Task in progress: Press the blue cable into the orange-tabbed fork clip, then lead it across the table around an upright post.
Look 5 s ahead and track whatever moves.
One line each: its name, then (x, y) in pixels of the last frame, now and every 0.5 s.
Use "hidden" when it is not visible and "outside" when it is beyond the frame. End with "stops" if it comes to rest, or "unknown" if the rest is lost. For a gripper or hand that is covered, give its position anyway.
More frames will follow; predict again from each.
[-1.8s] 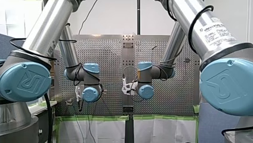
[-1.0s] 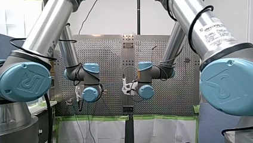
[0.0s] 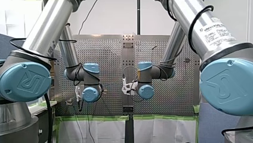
blue cable: (91, 106) (91, 106) (91, 106) (91, 106) (91, 106) (89, 107) (87, 110) (86, 107) (84, 105) (83, 105) (82, 106)
robot's left gripper: (99, 87) (99, 87) (99, 87) (99, 87) (99, 87) (97, 94) (95, 102) (98, 96) (92, 90) (91, 88) (85, 89)
robot's right gripper: (136, 84) (136, 84) (136, 84) (136, 84) (136, 84) (133, 87) (134, 94) (135, 98) (131, 88) (128, 94) (127, 101)

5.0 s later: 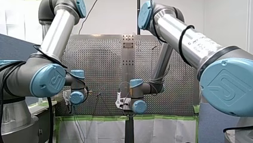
blue cable: (82, 106) (82, 108) (82, 109) (83, 109) (84, 109) (85, 109) (85, 109) (85, 109) (85, 109) (87, 109) (87, 109)
robot's left gripper: (85, 89) (85, 92) (84, 100) (88, 101) (88, 103) (89, 97) (90, 96) (89, 97) (89, 98) stops
robot's right gripper: (127, 101) (127, 101) (131, 100) (132, 103) (131, 100) (131, 99) (131, 99) (132, 99) (131, 98) (130, 94) (133, 94)

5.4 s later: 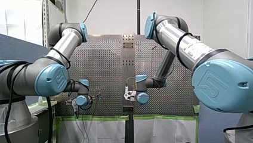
robot's left gripper: (91, 100) (91, 100) (90, 100) (89, 104) (89, 103) (90, 100) (91, 97) (91, 91) (92, 92) (93, 97) (93, 97)
robot's right gripper: (136, 93) (134, 95) (132, 96) (132, 93) (132, 94) (132, 95) (132, 95) (132, 97) stops

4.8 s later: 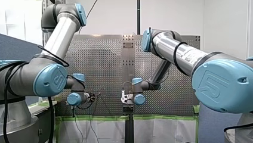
robot's left gripper: (93, 97) (93, 97) (92, 99) (92, 99) (96, 98) (103, 95) (109, 91) (107, 97) (107, 94) (106, 93) (105, 99)

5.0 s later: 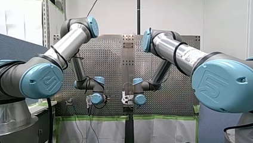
blue cable: (91, 110) (91, 110) (91, 110) (91, 110) (91, 110) (92, 110) (92, 109) (94, 108) (95, 106) (95, 104) (96, 101)
robot's left gripper: (105, 99) (105, 101) (106, 96) (104, 95) (106, 96) (105, 96) (108, 95) (112, 87) (114, 78) (114, 67) (116, 58)
robot's right gripper: (132, 99) (132, 99) (132, 99) (132, 99) (132, 99) (132, 99) (134, 99) (138, 94) (137, 86) (136, 76) (137, 63)

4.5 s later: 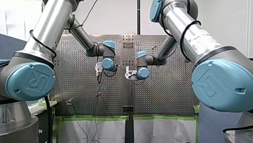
blue cable: (95, 104) (96, 101) (96, 99) (97, 97) (98, 94) (99, 94) (100, 94) (101, 93) (102, 92) (103, 92) (105, 91)
robot's left gripper: (114, 67) (116, 58) (117, 56) (116, 49) (117, 43) (122, 43) (126, 47) (129, 40) (135, 43) (138, 46) (141, 48)
robot's right gripper: (136, 76) (137, 63) (136, 51) (138, 39) (143, 26) (149, 19) (153, 24) (157, 26) (161, 29) (166, 32) (170, 34)

